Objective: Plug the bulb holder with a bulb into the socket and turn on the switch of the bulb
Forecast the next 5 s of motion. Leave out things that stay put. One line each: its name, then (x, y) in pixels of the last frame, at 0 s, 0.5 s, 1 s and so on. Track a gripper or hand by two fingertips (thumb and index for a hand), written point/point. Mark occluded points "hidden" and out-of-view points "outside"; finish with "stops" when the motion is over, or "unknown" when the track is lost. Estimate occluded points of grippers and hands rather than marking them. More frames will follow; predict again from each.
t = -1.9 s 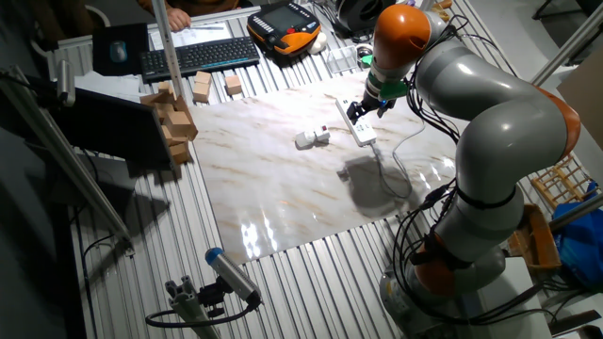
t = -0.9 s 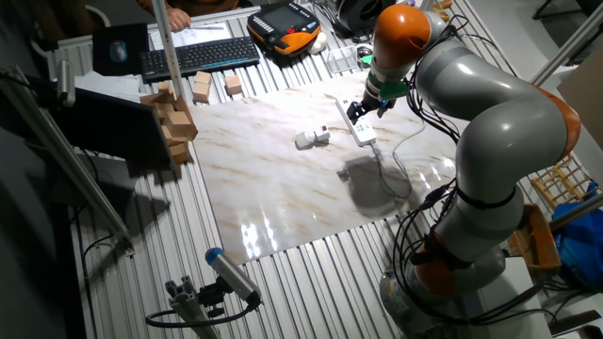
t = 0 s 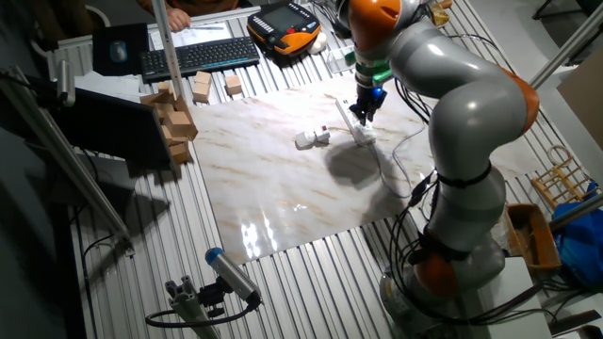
gripper: (361, 125)/(369, 121) (366, 123)/(366, 123) (365, 123)/(365, 123) (365, 123)/(365, 123) (364, 123)/(364, 123) (357, 120)/(358, 120) (333, 120)/(339, 122) (322, 122)/(335, 128) (323, 121)/(334, 129) (323, 121)/(334, 131) (317, 119)/(329, 133)

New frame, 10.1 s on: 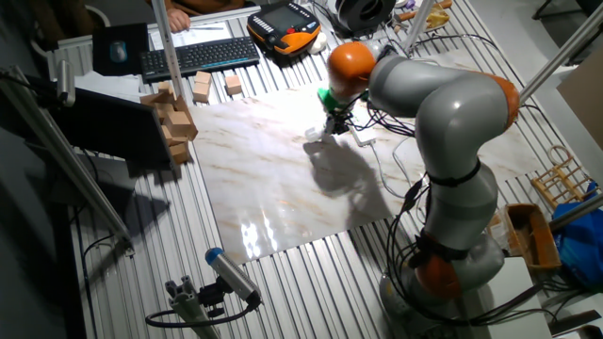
white bulb holder with bulb: (321, 131) (332, 129) (343, 128) (348, 127) (348, 126) (351, 123) stops
gripper: (329, 123)/(334, 132) (340, 119)/(345, 128) (349, 117)/(355, 126) (354, 117)/(361, 126) (353, 117)/(359, 126) (353, 117)/(360, 126) (360, 112)/(365, 121) (359, 113)/(365, 122) (358, 115)/(363, 124) stops

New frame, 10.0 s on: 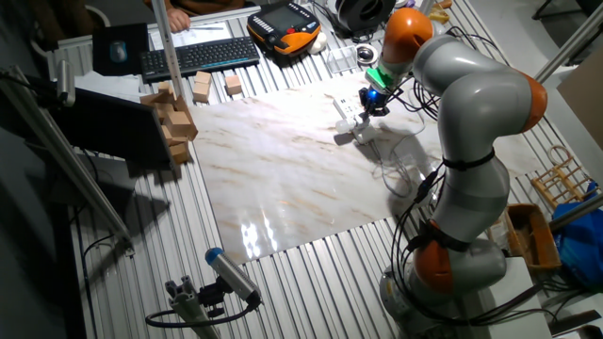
human hand: (189, 23)/(184, 28) (189, 23)/(184, 28) (189, 23)/(184, 28) (189, 23)/(184, 28) (189, 23)/(184, 28) (189, 23)/(184, 28) (189, 23)/(184, 28) (189, 23)/(184, 28) (189, 23)/(184, 28) (190, 21)/(184, 27) (219, 28)/(213, 35)

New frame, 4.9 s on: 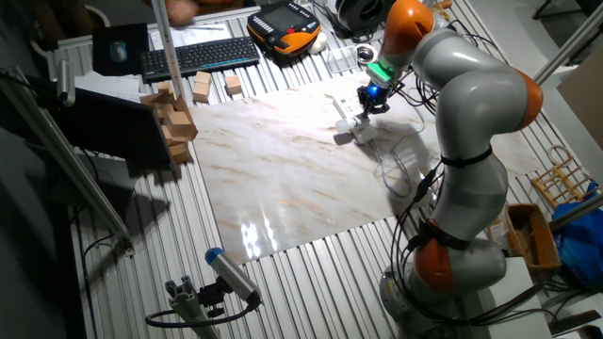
human hand: (194, 15)/(187, 23) (320, 78)/(315, 85) (356, 103)/(352, 110) (362, 108)/(359, 116) (362, 107)/(361, 115) (361, 107)/(363, 114) (343, 94)/(348, 100) (269, 44)/(274, 51) (215, 10)/(212, 18) (204, 16)/(201, 23) (204, 17)/(202, 23)

